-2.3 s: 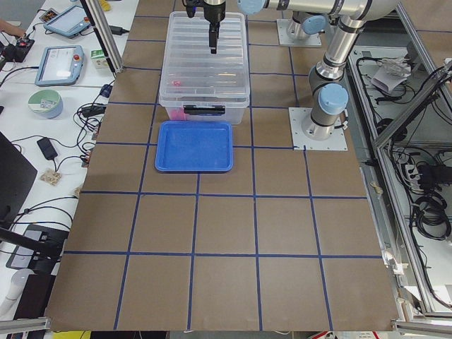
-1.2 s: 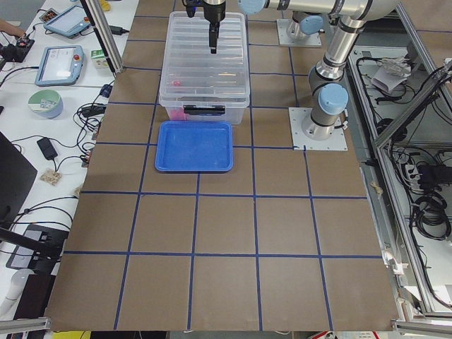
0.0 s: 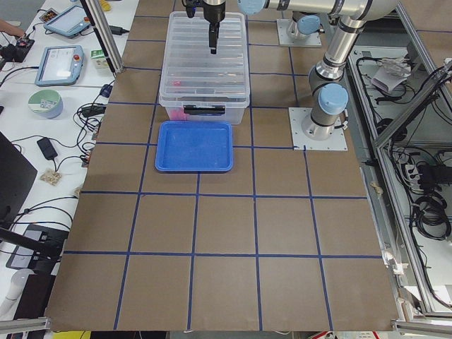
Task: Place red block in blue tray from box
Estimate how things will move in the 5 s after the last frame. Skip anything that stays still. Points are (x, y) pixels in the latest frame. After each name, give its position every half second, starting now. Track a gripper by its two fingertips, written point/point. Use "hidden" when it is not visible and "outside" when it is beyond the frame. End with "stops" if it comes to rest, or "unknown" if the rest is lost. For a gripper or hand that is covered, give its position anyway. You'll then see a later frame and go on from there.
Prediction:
clear plastic box lid: (206, 57) (206, 57) (206, 54) (206, 44) (207, 34) (207, 28) stops
robot gripper: (213, 54)/(212, 47) (213, 54)/(212, 47) (213, 54)/(212, 47) (213, 54)/(212, 48) (213, 55)/(211, 48) (213, 57)/(211, 51) (213, 62)/(211, 57) (213, 74)/(211, 69) (214, 85)/(212, 81) (216, 94)/(213, 90) (218, 99)/(215, 95)

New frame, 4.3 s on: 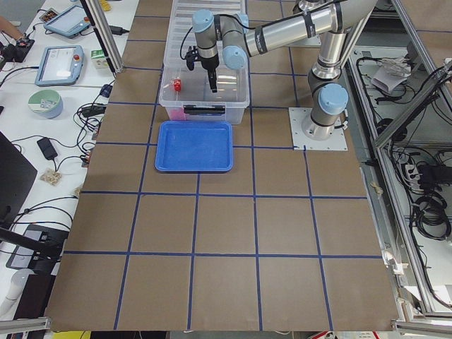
red block: hidden hidden hidden hidden hidden hidden (208, 96) (208, 105) (206, 118) (205, 131) (204, 142)
robot gripper: (215, 93)/(213, 88) (217, 97)/(215, 93) (220, 102)/(217, 98) (222, 105)/(218, 101) (221, 105)/(217, 102) (217, 102)/(214, 99) (214, 100)/(211, 96) (211, 108)/(209, 104) (208, 122)/(206, 118) (205, 136)/(204, 132) (202, 147)/(202, 141)

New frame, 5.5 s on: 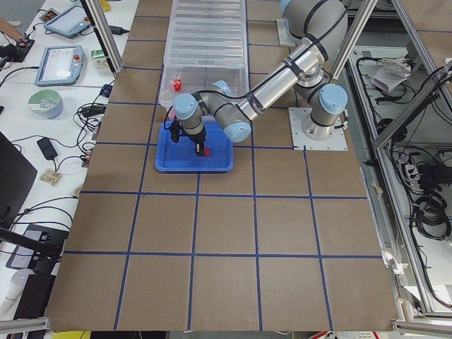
clear plastic box lid: (208, 25) (208, 26) (207, 33) (207, 40) (207, 46) (206, 52) (206, 58) stops
robot gripper: (201, 155)/(200, 149) (197, 135)/(195, 129) (203, 105)/(200, 98) (208, 74)/(205, 67) (208, 64)/(206, 57) (207, 58)/(205, 50) (206, 51)/(204, 44) stops

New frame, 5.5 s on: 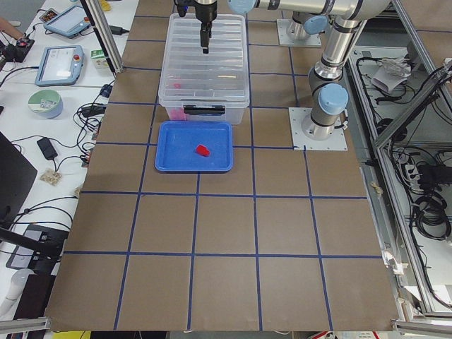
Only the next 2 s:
robot gripper: (206, 53)/(204, 47) (206, 53)/(204, 47) (206, 54)/(203, 47) (206, 59)/(203, 52) (206, 65)/(203, 59)

